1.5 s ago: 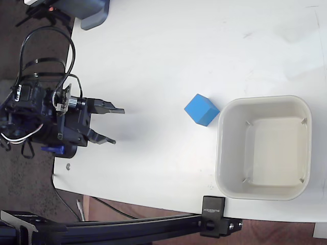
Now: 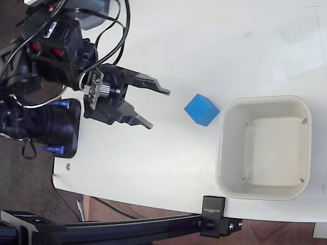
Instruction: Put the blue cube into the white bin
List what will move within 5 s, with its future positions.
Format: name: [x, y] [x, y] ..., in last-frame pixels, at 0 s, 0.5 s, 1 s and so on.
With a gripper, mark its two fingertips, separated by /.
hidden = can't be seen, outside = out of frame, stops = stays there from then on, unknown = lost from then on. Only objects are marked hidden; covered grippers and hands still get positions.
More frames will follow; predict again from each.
blue cube: [202, 110] [202, 110] [202, 110] [202, 110] [202, 110] [199, 110] [181, 106] [210, 125] [263, 149] [281, 155] [281, 155]
black robot gripper: [170, 93]/[152, 127] [192, 101]/[171, 130] [201, 98]/[181, 126] [208, 94]/[187, 123] [213, 99]/[194, 126] [212, 100]/[197, 125] [195, 96]/[181, 122] [225, 112]/[215, 144] [268, 127]/[258, 165] [239, 121]/[228, 163] [158, 113]/[149, 148]

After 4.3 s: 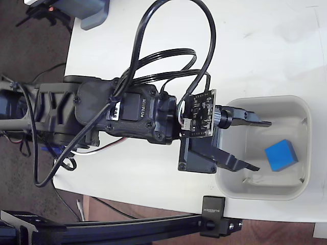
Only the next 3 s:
black robot gripper: [271, 124]/[259, 169] [191, 116]/[180, 154] [126, 110]/[117, 141] [124, 107]/[116, 138] stops

